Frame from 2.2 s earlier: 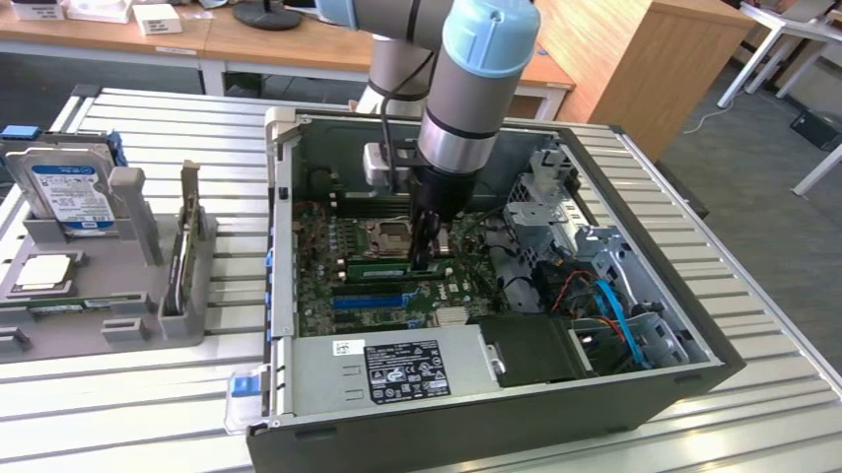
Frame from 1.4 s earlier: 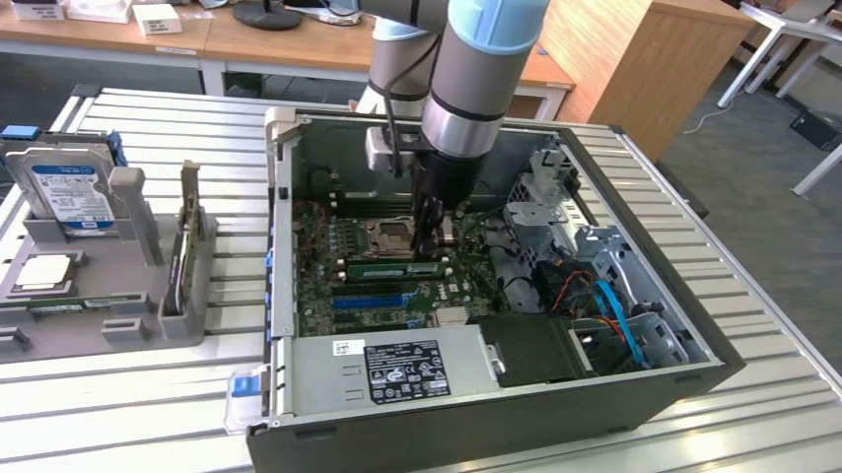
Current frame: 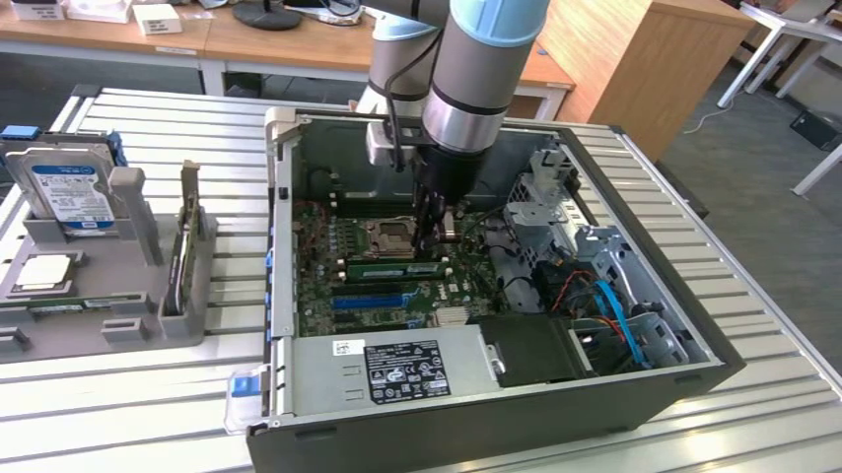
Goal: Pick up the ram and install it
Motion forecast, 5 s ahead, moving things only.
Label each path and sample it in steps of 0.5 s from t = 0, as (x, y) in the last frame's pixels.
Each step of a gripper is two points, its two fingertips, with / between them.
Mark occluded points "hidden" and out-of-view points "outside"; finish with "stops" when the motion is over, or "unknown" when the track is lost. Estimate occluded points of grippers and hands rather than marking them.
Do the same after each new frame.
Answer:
black robot gripper: (424, 258)/(422, 246) (423, 257)/(422, 246) (423, 254)/(422, 249) (424, 254)/(424, 250) (426, 254)/(426, 250) (434, 254)/(434, 250) (442, 255)/(442, 251) stops

